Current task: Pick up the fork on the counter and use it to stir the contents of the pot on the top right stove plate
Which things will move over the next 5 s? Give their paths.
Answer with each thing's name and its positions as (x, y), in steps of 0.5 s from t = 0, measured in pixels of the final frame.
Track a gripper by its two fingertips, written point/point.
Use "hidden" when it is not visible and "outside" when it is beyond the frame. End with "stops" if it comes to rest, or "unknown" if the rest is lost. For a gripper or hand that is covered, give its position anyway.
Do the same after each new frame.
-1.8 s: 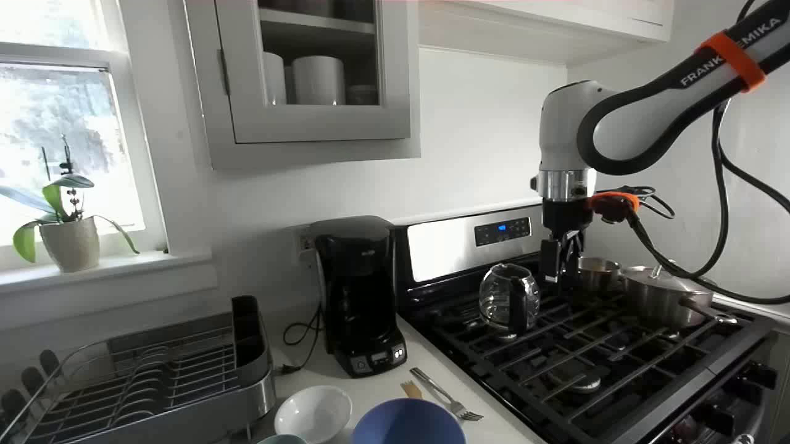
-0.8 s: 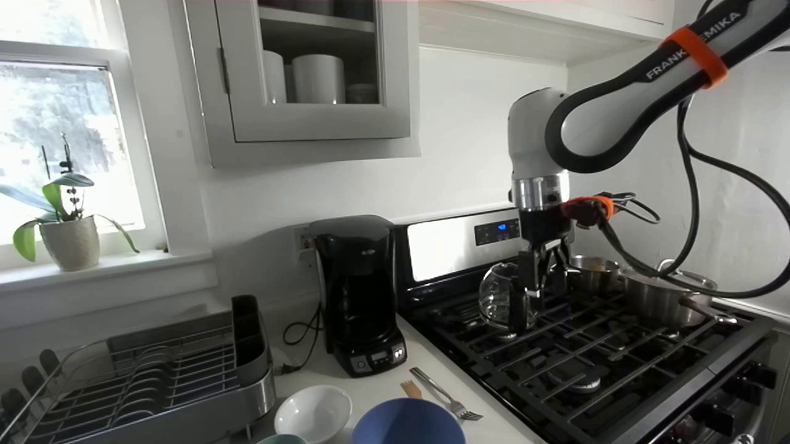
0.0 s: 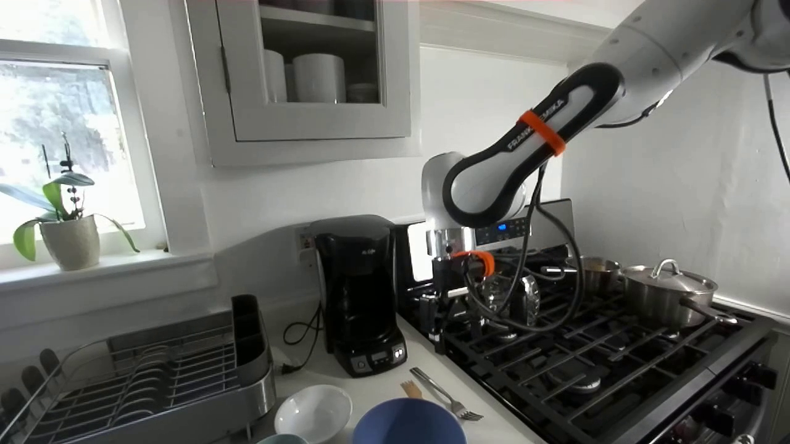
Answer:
silver fork: (447, 395) (447, 395) (447, 395) (447, 395) (447, 395) (447, 395) (446, 395) (443, 391) (439, 382) (452, 349) (471, 305)
gripper: (476, 339)/(442, 352) (465, 352)/(431, 366) (471, 356)/(437, 370) (475, 371)/(441, 385) (464, 381)/(429, 395) (449, 390)/(432, 396) (444, 387)/(432, 392) (443, 386)/(435, 389) (439, 380)/(434, 382) (454, 346)/(449, 347) (469, 302)/(464, 302)

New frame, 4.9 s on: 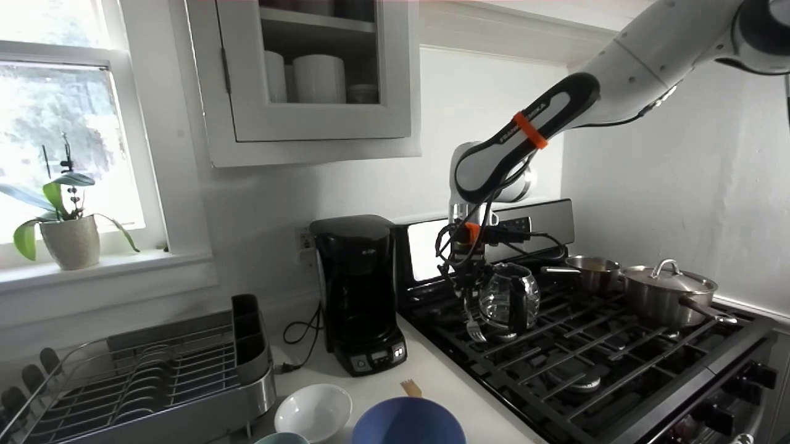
silver fork: (469, 311) (485, 267) (498, 233) (503, 228) (537, 198) (586, 189) (598, 201) (601, 219) (600, 231) (593, 236) (587, 241)
gripper: (469, 309)/(463, 309) (481, 261)/(476, 261) (504, 218)/(499, 218) (505, 221)/(499, 221) (539, 186)/(534, 186) (593, 178)/(588, 178) (623, 192)/(619, 190) (623, 214)/(619, 213) (617, 219)/(613, 218) (602, 231)/(598, 230) (598, 231)/(594, 230)

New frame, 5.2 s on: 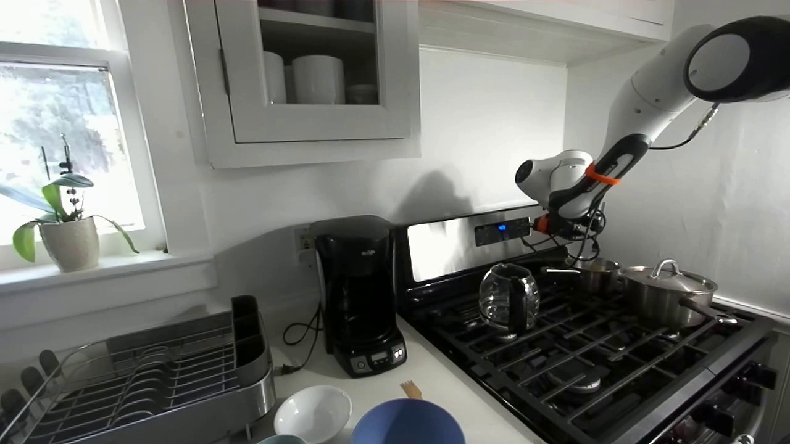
silver fork: (584, 243) (591, 240) (598, 238) (601, 235) (600, 232) (596, 228) (590, 229) (590, 231) (597, 231) (612, 228) (610, 236)
gripper: (599, 228)/(595, 227) (601, 228)/(598, 227) (600, 234)/(596, 233) (604, 228)/(600, 228) (608, 222)/(604, 222) (599, 223)/(595, 223) (596, 223)/(592, 223) (589, 229)/(585, 228) (601, 229)/(598, 228) (615, 227)/(612, 226) (609, 239)/(606, 238)

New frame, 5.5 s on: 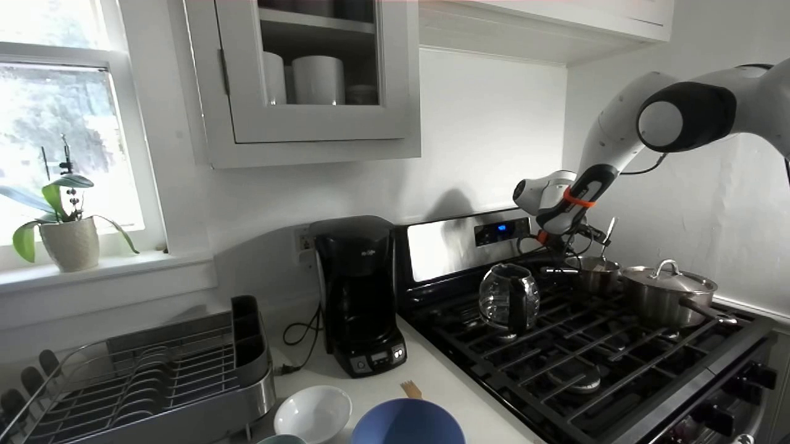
silver fork: (607, 243) (601, 241) (591, 243) (586, 245) (590, 245) (600, 243) (613, 242) (601, 241) (599, 245) (596, 247) (593, 248)
gripper: (608, 242)/(605, 241) (603, 241)/(600, 240) (596, 243)/(593, 243) (588, 249)/(584, 249) (589, 244)/(586, 244) (597, 243)/(594, 242) (616, 239)/(613, 238) (602, 240)/(599, 238) (600, 243)/(597, 242) (604, 244)/(601, 244) (598, 247)/(594, 247)

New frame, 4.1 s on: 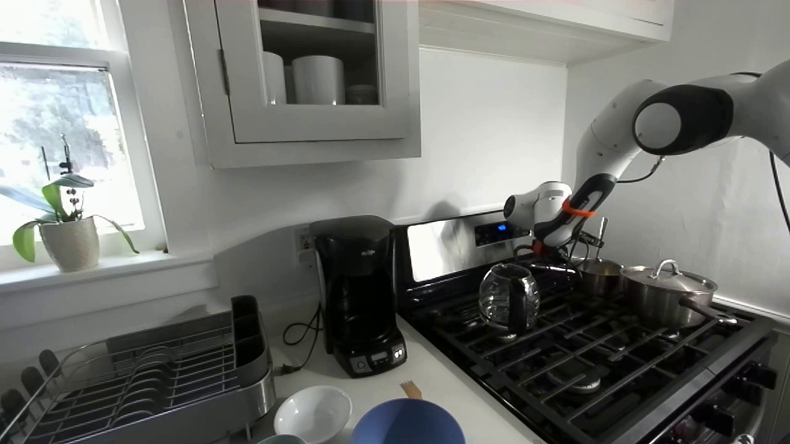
silver fork: (599, 245) (595, 247) (592, 248) (591, 247) (595, 240) (598, 233) (596, 225) (587, 222) (579, 228) (571, 234) (563, 242)
gripper: (601, 243)/(598, 242) (604, 244)/(601, 244) (596, 248)/(593, 248) (590, 250)/(587, 250) (593, 243)/(589, 242) (603, 234)/(599, 233) (599, 222)/(595, 221) (591, 221)/(586, 220) (584, 222)/(578, 222) (566, 234)/(561, 234) (562, 237)/(557, 238)

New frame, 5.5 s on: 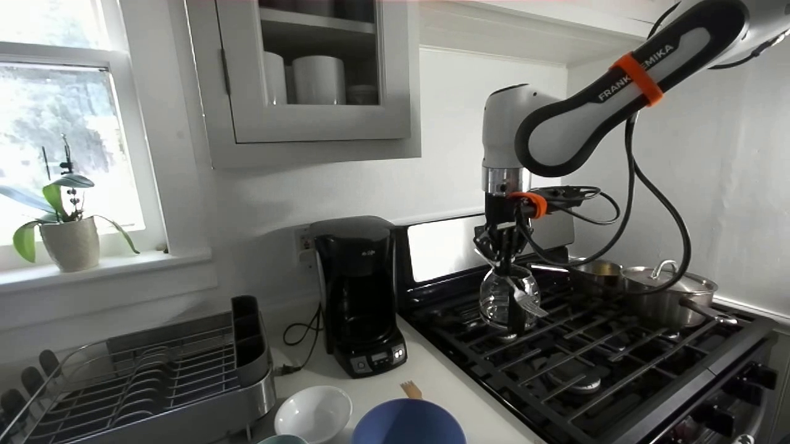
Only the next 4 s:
silver fork: (512, 282) (496, 347) (486, 362) (476, 373) (465, 385) (464, 395) stops
gripper: (506, 270)/(501, 272) (486, 335)/(481, 337) (476, 349)/(471, 351) (468, 361)/(464, 363) (462, 378)/(457, 379) (459, 386)/(454, 388) (465, 382)/(443, 387) (467, 323)/(434, 327) (512, 261)/(482, 266)

